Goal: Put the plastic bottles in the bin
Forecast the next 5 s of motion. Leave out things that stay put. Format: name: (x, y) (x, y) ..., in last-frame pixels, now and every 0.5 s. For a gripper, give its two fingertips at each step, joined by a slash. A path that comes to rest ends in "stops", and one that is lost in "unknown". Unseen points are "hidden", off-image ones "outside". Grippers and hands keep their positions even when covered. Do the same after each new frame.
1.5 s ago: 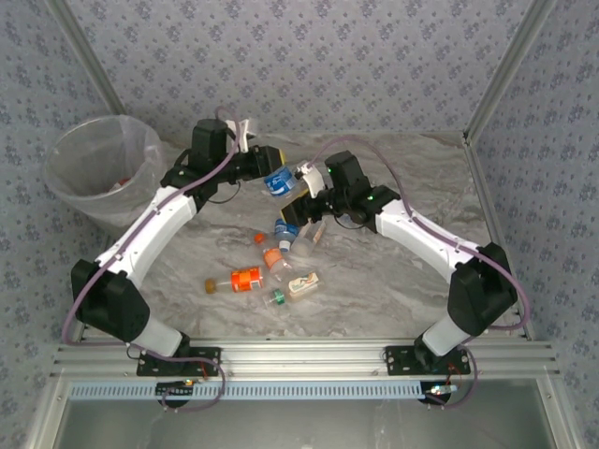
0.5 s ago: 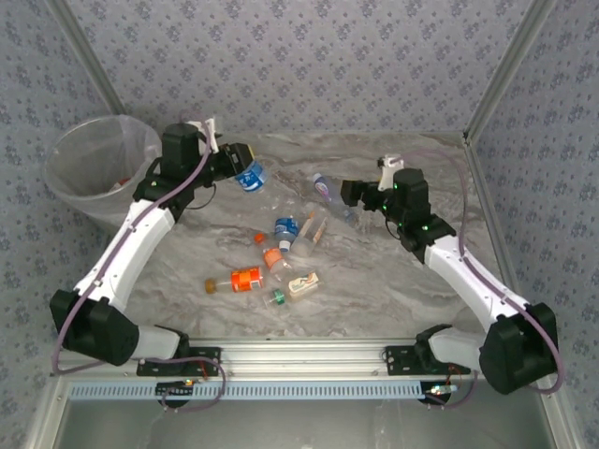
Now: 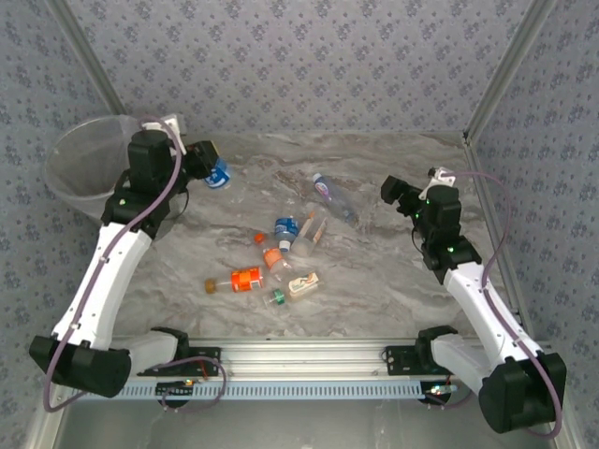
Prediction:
clear bottle with blue label: (222, 180) (189, 177) (155, 174) (124, 172) hidden hidden hidden hidden hidden hidden hidden
robot's left gripper: (201, 149)/(210, 146) (132, 117)/(145, 113) (73, 126)/(83, 118) (94, 155)/(100, 147) (100, 164)/(120, 135) (121, 148)/(144, 124) (153, 160)/(178, 145) (154, 165)/(180, 151) (154, 168)/(180, 153) stops
robot's right gripper: (391, 179)/(421, 191) (389, 181)/(418, 193) (384, 186)/(413, 198) (375, 190)/(405, 200) (362, 192)/(393, 199) (354, 201)/(385, 205) (351, 205)/(381, 205) (344, 204)/(368, 201) (334, 213)/(355, 211) (333, 213)/(350, 210) (340, 211)/(355, 208)

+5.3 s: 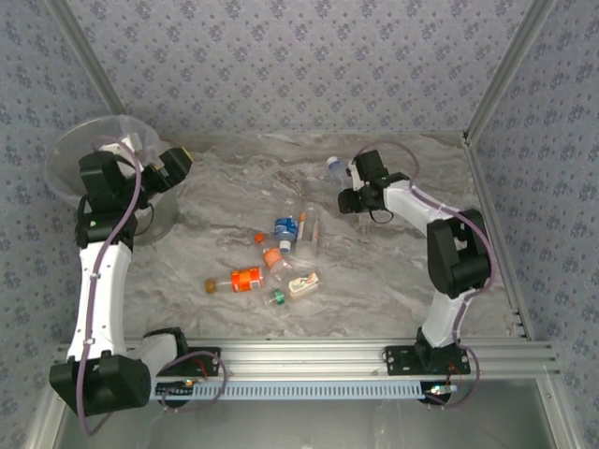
clear bottle with white cap: (344, 184) (332, 167) (301, 173) (283, 173) (276, 170) (247, 165) (216, 160) (163, 143) hidden hidden hidden
robot's left gripper: (162, 169)/(186, 154) (210, 171)/(233, 161) (251, 152)/(273, 147) (261, 145)/(276, 142) (265, 143)/(271, 141) (259, 142)/(267, 140) (192, 127)/(201, 123) (134, 109)/(146, 105) (56, 105)/(69, 99) (51, 145)/(62, 139) (50, 148)/(82, 130)
robot's right gripper: (344, 205)/(359, 203) (334, 193)/(349, 192) (305, 197)/(317, 193) (288, 201)/(300, 194) (280, 200)/(291, 193) (274, 202)/(298, 186) (306, 186)/(338, 175) (327, 181)/(362, 178) (329, 181)/(364, 179) stops

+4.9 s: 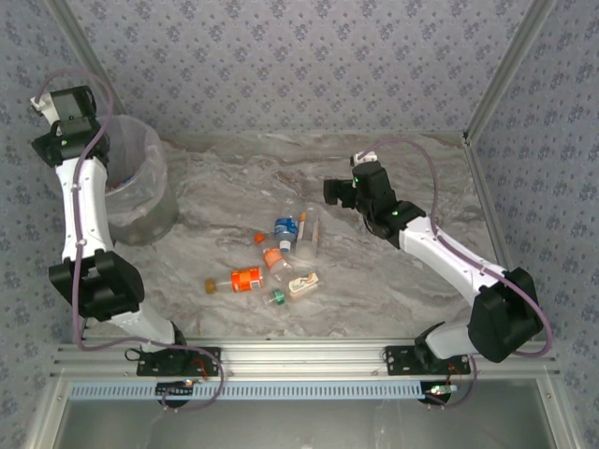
orange-label bottle with gold cap: (238, 281) (238, 281) (238, 281) (238, 281) (238, 281) (238, 281) (238, 281) (237, 283) (234, 281) (223, 265) (212, 244)
robot's left gripper: (48, 148)/(80, 131) (92, 133)/(130, 113) (181, 140)/(218, 130) (214, 217)/(246, 202) (206, 273)/(227, 243) (232, 297)/(238, 263) (235, 296)/(236, 266) (235, 299)/(235, 276) (234, 297)/(234, 278) (212, 271)/(216, 252) (197, 239)/(210, 224)
robot's right gripper: (332, 183)/(366, 182) (336, 183)/(370, 182) (346, 184)/(380, 188) (345, 191)/(378, 193) (328, 207)/(358, 199) (305, 243)/(326, 216) (302, 277)/(311, 242) (297, 277)/(306, 242) (295, 279)/(303, 243) (293, 272)/(303, 237) (287, 258)/(298, 223)

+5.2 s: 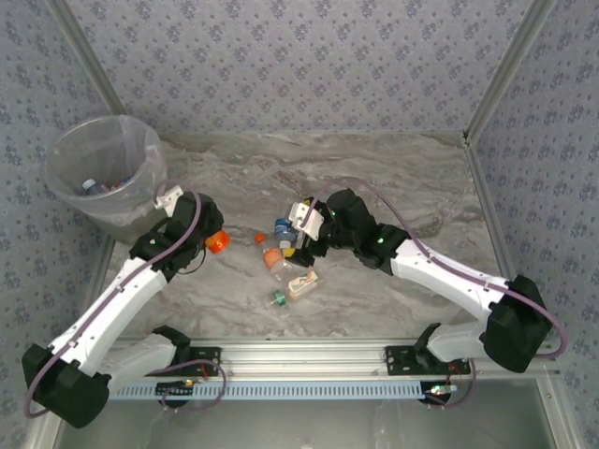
orange-label bottle with gold cap: (209, 235) (201, 195) (156, 151) (123, 149) (114, 167) hidden hidden (120, 161) stops
robot's left gripper: (193, 223)/(210, 212) (182, 163)/(204, 156) (128, 118)/(153, 109) (59, 127)/(82, 114) (82, 156)/(102, 144) (60, 172)/(85, 154) (87, 156)/(123, 133) (181, 176)/(217, 164) (240, 238)/(271, 226) (263, 264)/(292, 252) (263, 269)/(284, 260)
robot's right gripper: (285, 249)/(297, 213) (281, 237)/(296, 202) (280, 231)/(296, 197) (280, 230)/(297, 197) (283, 231)/(300, 198) (283, 231)/(301, 198) (287, 225)/(309, 194) (313, 207)/(346, 194) (331, 211)/(365, 210) stops

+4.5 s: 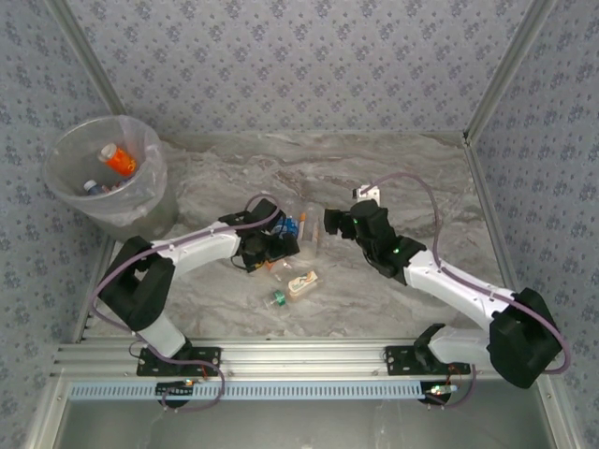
small bottle with orange cap: (273, 257) (272, 258) (270, 258) (263, 249) (230, 200) (187, 136) hidden (126, 158) (138, 161) stops
robot's left gripper: (263, 264)/(292, 252) (263, 269)/(284, 260) (269, 263)/(283, 258) (261, 256)/(275, 251) (235, 210)/(250, 207) (185, 146)/(201, 142) (113, 138)/(129, 130) (105, 158)/(125, 142) (116, 156)/(142, 132) (131, 161)/(153, 137) (139, 181)/(160, 157)
robot's right gripper: (332, 210)/(366, 210) (332, 213)/(366, 211) (331, 214)/(365, 210) (313, 222)/(343, 210) (295, 223)/(322, 205) (286, 222)/(312, 201) (285, 223)/(311, 202) (288, 223)/(314, 201) (291, 233)/(315, 209) (294, 274)/(301, 242) (305, 294)/(297, 268)

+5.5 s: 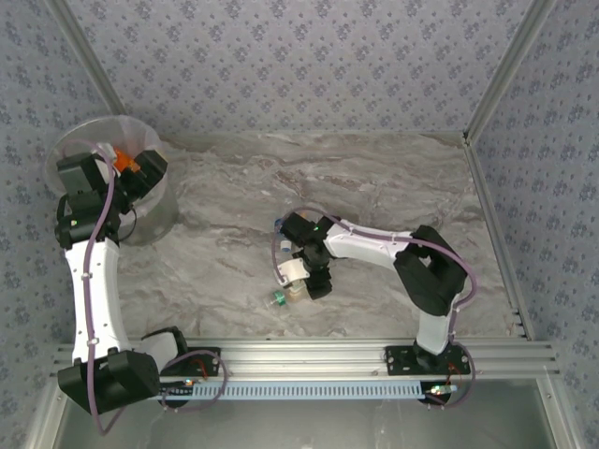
bottle with green neck band and cream label: (294, 289) (293, 286) (290, 282) (287, 272) (285, 245) (290, 209) (295, 198) (296, 195) (296, 195) (290, 198) (284, 198)
robot's left gripper: (138, 185)/(160, 160) (137, 186)/(160, 162) (136, 186)/(159, 162) (144, 181)/(165, 160) (179, 171)/(203, 160) (220, 172)/(244, 166) (283, 185)/(304, 186) (286, 173)/(303, 171) (286, 166)/(305, 163) (289, 167)/(300, 166) (274, 169)/(285, 167)
robot's right gripper: (314, 293)/(304, 270) (313, 289)/(306, 274) (310, 289)/(304, 273) (305, 281)/(299, 263) (295, 259)/(297, 241) (294, 225)/(307, 212) (295, 213)/(310, 205) (294, 209)/(308, 204) (284, 212)/(297, 205) (284, 219)/(297, 211) (287, 212)/(313, 196)

